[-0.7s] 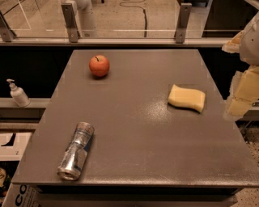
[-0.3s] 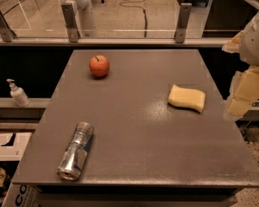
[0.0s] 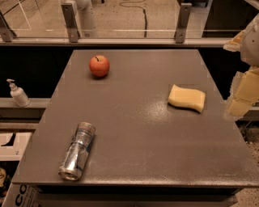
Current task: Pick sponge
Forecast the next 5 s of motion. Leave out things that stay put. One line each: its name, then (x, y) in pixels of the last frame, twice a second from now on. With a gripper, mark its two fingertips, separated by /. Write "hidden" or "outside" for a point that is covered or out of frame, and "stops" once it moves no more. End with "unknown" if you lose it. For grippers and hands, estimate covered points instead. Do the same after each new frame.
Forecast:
yellow sponge: (187, 98) (187, 98) (187, 98) (187, 98) (187, 98) (186, 98) (184, 95) (183, 92) (184, 89) (184, 84) (185, 78)
robot gripper: (229, 118)/(224, 47) (223, 119)/(222, 50) (215, 117)/(219, 56) (206, 115)/(214, 63) (198, 115)/(208, 70) (194, 113)/(204, 75) (192, 107)/(199, 82) (192, 100)/(196, 86) (193, 96)/(197, 83) (193, 92)/(197, 80) (194, 87)/(198, 74)

